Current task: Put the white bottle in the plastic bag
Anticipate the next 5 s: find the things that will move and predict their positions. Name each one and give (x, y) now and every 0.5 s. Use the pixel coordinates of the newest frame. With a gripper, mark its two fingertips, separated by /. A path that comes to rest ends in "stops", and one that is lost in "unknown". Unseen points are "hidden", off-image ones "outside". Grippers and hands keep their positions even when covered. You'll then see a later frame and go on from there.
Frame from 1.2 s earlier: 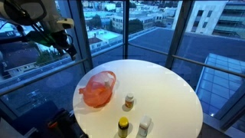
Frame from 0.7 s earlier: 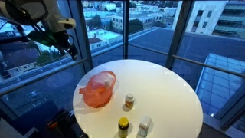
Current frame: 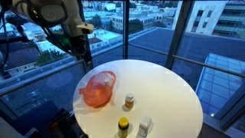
white bottle with orange label: (129, 101) (129, 101) (129, 101) (129, 101) (129, 101) (129, 101) (129, 101) (129, 101) (129, 101) (129, 99) (128, 91)
gripper: (89, 66)/(80, 60) (99, 77)/(92, 69) (109, 92)/(103, 81) (110, 94)/(104, 82) (115, 98)/(110, 86) (125, 101)/(119, 89) (131, 105)/(125, 94) (134, 101)/(128, 91) (133, 102)/(127, 92) (130, 101)/(127, 94) (129, 92)/(125, 86)

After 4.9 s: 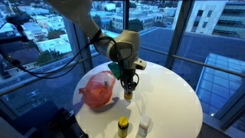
white bottle with orange label: (128, 93) (123, 79) (114, 69) (105, 68) (98, 72) (98, 77) (99, 81) (102, 84) (100, 87) stops
gripper: (130, 94)/(125, 88) (124, 79)/(120, 75) (115, 67)/(110, 63) (105, 65)/(100, 62) (99, 72)/(94, 68) (98, 78)/(93, 74) (101, 80)/(96, 76) (103, 84)/(99, 80) (103, 85)/(98, 80) (104, 84)/(97, 78) (110, 84)/(103, 76)

